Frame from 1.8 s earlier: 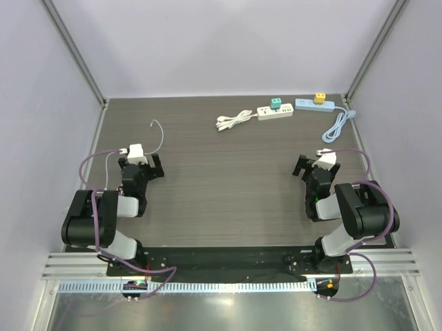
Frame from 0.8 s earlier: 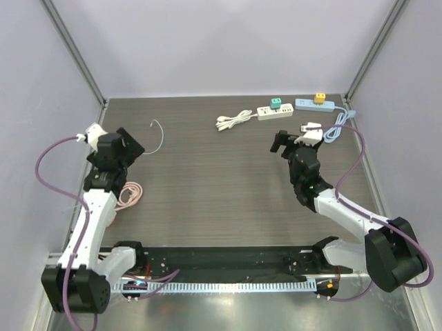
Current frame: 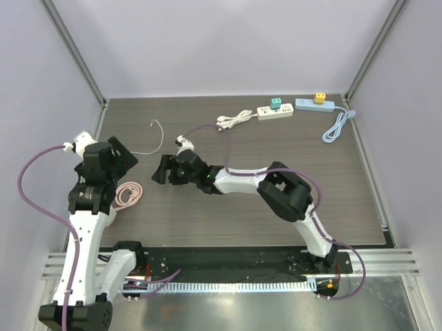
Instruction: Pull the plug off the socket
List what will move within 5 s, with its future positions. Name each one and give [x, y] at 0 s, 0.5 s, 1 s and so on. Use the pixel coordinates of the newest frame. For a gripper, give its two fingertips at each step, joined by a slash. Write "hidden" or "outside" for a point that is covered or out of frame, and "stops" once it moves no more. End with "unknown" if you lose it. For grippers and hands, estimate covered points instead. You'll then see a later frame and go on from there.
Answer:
round pink socket with coiled cord: [99, 214] [99, 214] [99, 213] [124, 210] [163, 204] [201, 199] [207, 201] stops
white cube adapter: [105, 216] [105, 216] [105, 215] [130, 211] [169, 205] [208, 200] [213, 202] stops
blue charger plug with thin cable: hidden hidden hidden hidden hidden [199, 189] [204, 192] [204, 192] [205, 191] stops
robot's left gripper: [108, 173]/[129, 155] [109, 172]/[132, 156] [111, 170]/[134, 155] [112, 172]/[135, 156] [119, 172]/[142, 157] [154, 187]/[170, 175] [176, 202]/[186, 196] [193, 206]/[193, 206] [197, 202]/[198, 202] [193, 197]/[194, 197] [202, 199]/[202, 199]
robot's right gripper: [154, 177]/[169, 177] [136, 190]/[148, 191] [135, 195]/[140, 196] [142, 194]/[143, 194] [185, 184]/[185, 184] [241, 190]/[242, 190] [248, 195]/[268, 196] [226, 202]/[248, 195] [211, 208]/[231, 196] [206, 207]/[226, 194] [206, 204]/[225, 192]

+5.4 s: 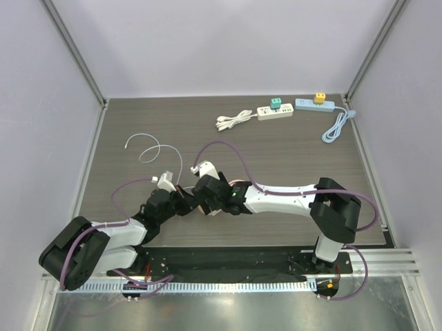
round pink socket with coiled cord: [210, 201] [212, 199] [214, 196] [216, 196] [217, 195] [218, 196] [219, 196] [220, 197] [223, 196] [227, 194] [228, 195]
white cube adapter: [215, 202] [217, 200] [218, 198] [219, 197] [221, 195] [221, 196] [222, 197] [224, 197] [226, 196] [229, 192] [224, 187]
blue charger plug with thin cable: [209, 190] [210, 187] [212, 185] [213, 184] [213, 184] [213, 184] [214, 185] [215, 186] [218, 184] [221, 183] [223, 184]
robot's left gripper: [201, 200]/[201, 200] [204, 197]/[205, 197] [207, 195]/[207, 194] [208, 194]/[208, 194] [210, 193]/[210, 193] [211, 194]/[211, 194] [211, 192]/[211, 192] [213, 196]/[213, 195] [217, 195]/[217, 195] [219, 193]/[219, 193] [220, 193]/[220, 193]
robot's right gripper: [205, 203]/[221, 193] [208, 201]/[221, 193] [210, 197]/[224, 189] [211, 197]/[225, 189] [212, 195]/[227, 188] [213, 197]/[228, 189] [215, 194]/[230, 188] [216, 197]/[230, 190] [219, 196]/[233, 189] [220, 192]/[235, 186] [221, 191]/[236, 184]

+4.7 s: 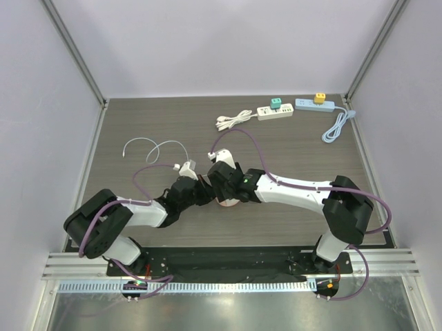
round pink socket with coiled cord: [228, 193] [229, 196] [227, 202] [225, 204] [223, 205] stops
white cube adapter: [229, 191] [221, 185] [228, 179] [269, 182] [283, 185] [297, 189] [298, 191] [300, 189] stops
blue charger plug with thin cable: [222, 182] [223, 185] [223, 193] [220, 195] [218, 196] stops
robot's left gripper: [219, 193]/[219, 193] [220, 195]/[220, 195] [219, 204]/[219, 204] [216, 207]/[217, 207] [210, 210]/[218, 211] [210, 208]/[218, 210] [210, 204]/[217, 206] [207, 204]/[216, 205] [209, 206]/[211, 206] [208, 212]/[208, 212] [209, 214]/[209, 214]
robot's right gripper: [220, 192]/[235, 186] [210, 181]/[225, 176] [214, 175]/[230, 171] [268, 174]/[285, 176] [294, 181]/[306, 190] [290, 185]/[303, 195] [291, 187]/[305, 194] [292, 180]/[314, 188] [258, 178]/[283, 175] [226, 199]/[245, 189] [210, 208]/[226, 196]

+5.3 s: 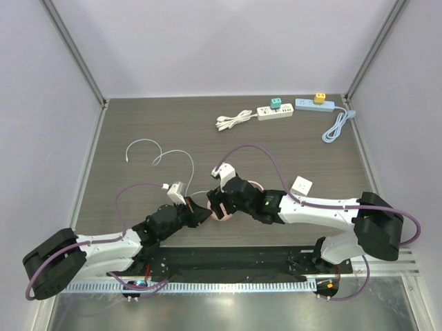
round pink socket with coiled cord: [221, 206] [221, 206] [222, 206] [222, 206] [222, 206] [223, 204] [229, 201] [233, 200] stops
blue charger plug with thin cable: [215, 197] [215, 197] [215, 197] [215, 197] [216, 197] [218, 195] [223, 192] [228, 191] stops
robot's left gripper: [211, 210]/[211, 210] [211, 214]/[211, 214] [213, 212]/[214, 212] [215, 211]/[216, 210] [215, 210]/[216, 210] [218, 208]/[218, 208] [223, 204]/[224, 204] [228, 201]/[228, 201] [227, 200]/[227, 200] [230, 202]/[230, 202] [231, 200]/[232, 200]
robot's right gripper: [212, 207]/[227, 195] [209, 203]/[223, 192] [209, 204]/[223, 193] [210, 204]/[223, 193] [211, 203]/[222, 194] [213, 199]/[222, 192] [220, 195]/[230, 189] [226, 193]/[236, 188] [224, 192]/[235, 187] [229, 195]/[239, 190] [230, 193]/[241, 188]

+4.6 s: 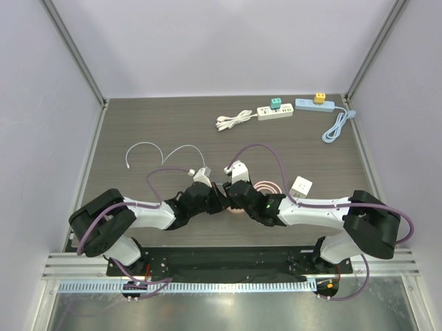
round pink socket with coiled cord: [236, 199] [235, 199] [232, 200] [229, 202] [230, 201] [227, 203] [227, 203] [226, 204] [224, 206] stops
blue charger plug with thin cable: [231, 190] [230, 190] [228, 191] [225, 192] [220, 188] [243, 175] [264, 178] [278, 188] stops
robot's left gripper: [231, 202]/[231, 202] [232, 200]/[232, 200] [224, 205]/[225, 205] [225, 203]/[225, 203] [225, 200]/[225, 200] [222, 204]/[222, 204] [220, 207]/[220, 207] [220, 207]/[220, 207] [217, 210]/[217, 210] [213, 210]/[217, 210] [200, 205]/[209, 204]
robot's right gripper: [229, 195]/[239, 189] [230, 193]/[241, 188] [223, 198]/[234, 193] [221, 197]/[232, 192] [215, 191]/[226, 187] [228, 180]/[240, 178] [276, 158]/[287, 161] [274, 185]/[284, 189] [274, 186]/[285, 189] [268, 181]/[287, 185] [246, 200]/[265, 199]

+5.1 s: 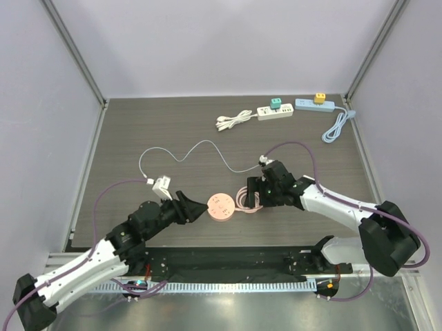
round pink socket with coiled cord: [221, 207] [182, 211] [149, 214] [141, 214] stops
white power strip with bundled cord: [275, 112] [275, 112] [275, 112] [275, 112] [275, 112] [275, 112] [272, 111] [257, 123] [250, 129] stops
teal cube plug: [276, 103] [276, 103] [276, 103] [276, 103] hidden hidden hidden [249, 121] [249, 121] [249, 121] hidden
robot's left gripper: [198, 206]/[207, 205] [184, 207]/[194, 205] [171, 199]/[184, 194] [196, 150]/[216, 145] [196, 116]/[211, 110] [201, 113]/[215, 110] [202, 116]/[215, 113] [201, 114]/[215, 113] [209, 111]/[220, 111] [245, 105]/[257, 107] [242, 122]/[256, 124]
robot's right gripper: [245, 204]/[264, 203] [208, 206]/[223, 203] [176, 204]/[193, 204] [230, 133]/[248, 139] [239, 109]/[252, 119] [239, 111]/[249, 121] [240, 119]/[242, 120] [230, 139]/[231, 140] [224, 139]/[239, 147] [266, 115]/[280, 124] [266, 105]/[275, 113]

